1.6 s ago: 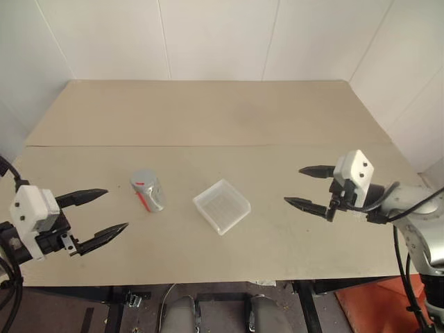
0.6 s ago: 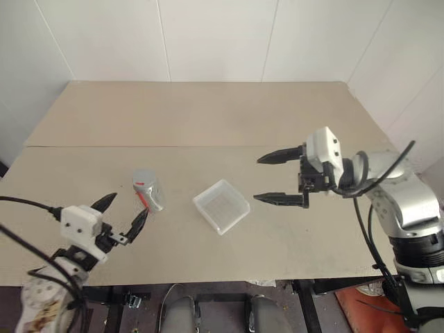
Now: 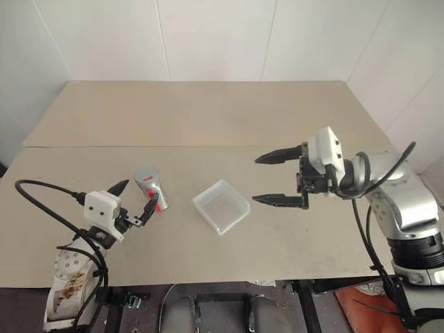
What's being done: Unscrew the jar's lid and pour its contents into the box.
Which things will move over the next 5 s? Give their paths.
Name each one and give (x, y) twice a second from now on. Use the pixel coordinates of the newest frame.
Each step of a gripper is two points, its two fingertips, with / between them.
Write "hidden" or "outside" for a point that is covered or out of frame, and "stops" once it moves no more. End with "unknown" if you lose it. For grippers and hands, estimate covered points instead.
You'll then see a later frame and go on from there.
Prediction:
silver jar with red stripe: (152, 190) (153, 190) (154, 191) (155, 190) (155, 189) (156, 188) (165, 179) (180, 166) (190, 164) (193, 167) (194, 172)
gray lid with red mark: (146, 176) (148, 176) (150, 177) (151, 178) (153, 178) (154, 176) (164, 165) (176, 145) (187, 144) (190, 147) (191, 152)
left gripper: (129, 180)/(158, 194) (135, 184)/(164, 197) (140, 189)/(171, 200) (140, 185)/(172, 190) (137, 178)/(172, 178) (142, 176)/(172, 176) (154, 167)/(177, 170) (185, 150)/(193, 166) (194, 147)/(200, 168) (198, 150)/(203, 172) (200, 155)/(205, 180)
right gripper: (255, 162)/(252, 198) (255, 161)/(253, 199) (256, 161)/(254, 200) (258, 160)/(257, 200) (261, 159)/(261, 200) (262, 155)/(261, 196) (259, 148)/(253, 190) (198, 120)/(185, 155) (187, 125)/(172, 156) (180, 131)/(175, 161) (173, 138)/(182, 168)

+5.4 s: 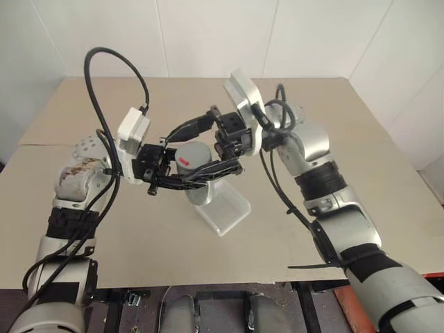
silver jar with red stripe: (197, 176) (188, 168) (192, 165) (187, 168) stops
gray lid with red mark: (193, 156) (185, 148) (189, 146) (185, 148) (185, 151) (184, 151) (183, 151) (183, 149) (183, 149) (185, 146) (186, 138)
left gripper: (203, 159)/(207, 185) (195, 153)/(201, 173) (198, 150)/(203, 171) (194, 152)/(199, 173) stops
right gripper: (164, 141)/(182, 179) (192, 118)/(179, 155) (179, 121)/(161, 154) (190, 124)/(178, 159) (186, 120)/(174, 157) (177, 122)/(162, 157) (184, 127)/(170, 162) (195, 129)/(181, 163) (202, 125)/(188, 161) (195, 125)/(181, 158) (189, 122)/(176, 148)

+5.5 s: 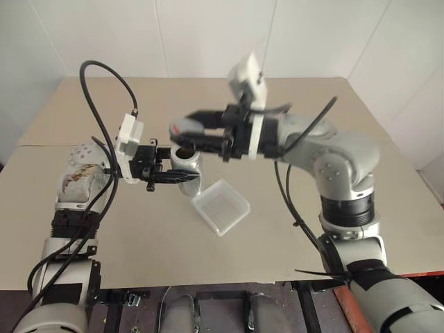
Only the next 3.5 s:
silver jar with red stripe: (188, 170) (186, 166) (200, 147) (221, 146) (213, 142) (186, 141) (176, 161) (178, 169)
gray lid with red mark: (187, 130) (271, 186) (289, 198) hidden hidden hidden (290, 200) (290, 200)
left gripper: (195, 154)/(200, 176) (193, 151)/(199, 171) (207, 142)/(210, 158) (234, 153)/(230, 160) (223, 142)/(221, 155) (188, 129)/(196, 145) (171, 150)/(189, 156) (173, 159)/(191, 166)
right gripper: (182, 119)/(171, 138) (273, 172)/(254, 188) (283, 181)/(269, 200) (265, 176)/(258, 201) (261, 171)/(253, 196) (262, 163)/(250, 191) (264, 157)/(250, 186) (264, 157)/(250, 187)

